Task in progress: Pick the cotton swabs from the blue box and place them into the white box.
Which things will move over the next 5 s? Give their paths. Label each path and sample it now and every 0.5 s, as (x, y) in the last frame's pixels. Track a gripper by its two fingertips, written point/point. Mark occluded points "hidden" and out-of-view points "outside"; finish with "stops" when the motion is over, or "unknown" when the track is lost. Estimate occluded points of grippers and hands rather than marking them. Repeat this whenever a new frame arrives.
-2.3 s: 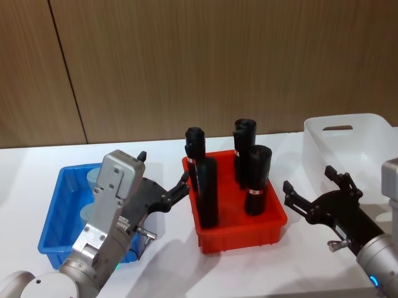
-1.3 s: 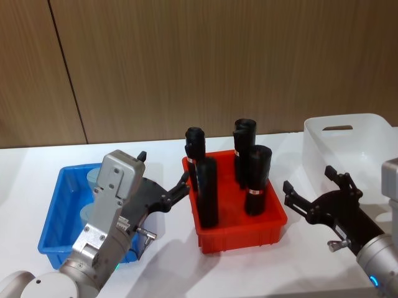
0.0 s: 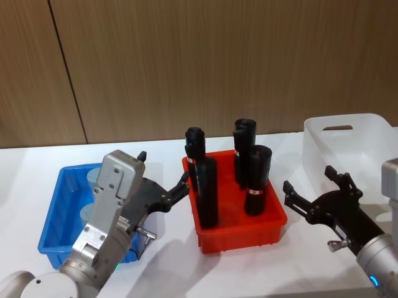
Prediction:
cotton swab jar with blue lid: (96, 223) (96, 223) (96, 223) hidden (96, 223) (96, 223) (96, 223) (96, 223) (96, 223) (97, 222) (98, 208)
robot's left gripper: (143, 158)/(184, 177) (142, 159)/(183, 178) (130, 166)/(170, 181) (111, 176)/(151, 187) (89, 188)/(128, 195) (74, 196)/(113, 201) (69, 203)/(107, 207) (68, 211)/(105, 215) (75, 210)/(111, 215) (83, 211)/(109, 214) (83, 197)/(107, 201)

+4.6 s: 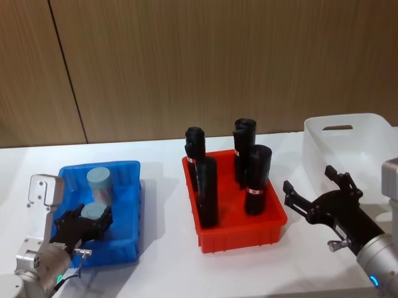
cotton swab jar with blue lid: (97, 222) (98, 204) (127, 185) (156, 165) (182, 157) (206, 151) (217, 148) (219, 147) stops
robot's left gripper: (83, 211)/(107, 214) (84, 192)/(108, 196) (106, 160)/(131, 169) (142, 144)/(166, 155) (181, 134)/(203, 146) (203, 126)/(224, 138) (209, 124)/(230, 136) stops
robot's right gripper: (286, 183)/(326, 169) (286, 183)/(326, 169) (286, 183)/(326, 169) (286, 183)/(326, 169) (286, 183)/(326, 169) (286, 183)/(326, 169) (285, 184)/(325, 169) (274, 188)/(311, 168) (259, 186)/(293, 162) (243, 184)/(276, 160) (227, 178)/(258, 155)

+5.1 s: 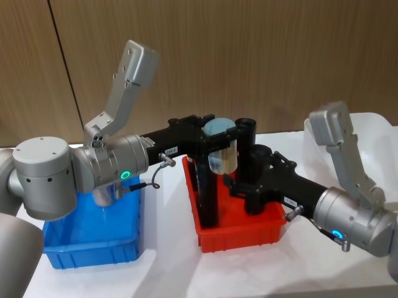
cotton swab jar with blue lid: (221, 147) (221, 147) (221, 147) (221, 145) (220, 142) (223, 139) (236, 139) (267, 134) (307, 132) (345, 134) (369, 144)
robot's right gripper: (224, 177)/(255, 154) (212, 170)/(243, 148) (205, 166)/(236, 145) (205, 158)/(227, 143) (205, 151)/(225, 138) (205, 149)/(225, 136) (214, 148)/(235, 137) (250, 142)/(272, 133) (299, 130)/(322, 124) (339, 132)/(363, 127) (356, 144)/(380, 140)

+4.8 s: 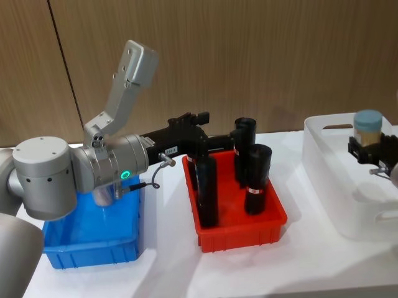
cotton swab jar with blue lid: (368, 135) (371, 157) (375, 179) (379, 201) (377, 201) (378, 201) (378, 201) (378, 201) (378, 201) hidden (378, 201)
robot's left gripper: (207, 121)/(237, 138) (207, 121)/(237, 138) (207, 121)/(237, 138) (207, 121)/(237, 138) (207, 121)/(237, 138) (207, 121)/(237, 138) (207, 121)/(237, 138) (207, 121)/(237, 138) (194, 130)/(226, 148) (174, 141)/(209, 161) (156, 152)/(194, 171)
robot's right gripper: (352, 139)/(376, 134) (357, 153)/(380, 148) (353, 162)/(381, 157) (349, 160)/(384, 154) (355, 145)/(393, 139) (366, 128)/outside (370, 123)/outside (371, 121)/outside (351, 134)/(393, 126) (319, 157)/(359, 146) (290, 180)/(330, 166)

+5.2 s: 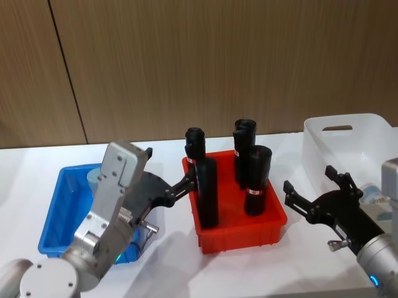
robot's right gripper: (286, 183)/(326, 169) (286, 183)/(326, 169) (286, 183)/(326, 169) (282, 186)/(319, 172) (274, 182)/(308, 169) (266, 173)/(297, 161) (255, 170)/(284, 157) (247, 168)/(276, 155) (245, 165)/(273, 153) (244, 162)/(273, 150) (244, 162)/(272, 149)

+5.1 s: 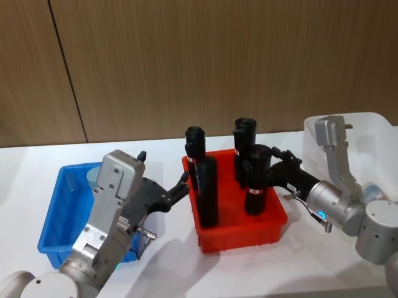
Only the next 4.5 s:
black roll of garbage bags: (257, 180) (258, 172) (258, 163) (259, 155) (280, 122) (323, 104) (359, 114) (379, 129) (378, 139) (358, 162)
robot's right gripper: (244, 162)/(272, 149) (245, 160)/(268, 149) (249, 154)/(264, 147) (253, 133)/(269, 126) (277, 98)/(296, 91) (320, 81)/(342, 74) (360, 90)/(384, 85) (375, 104)/(397, 100) (374, 113)/(396, 110) (366, 119)/(389, 115)

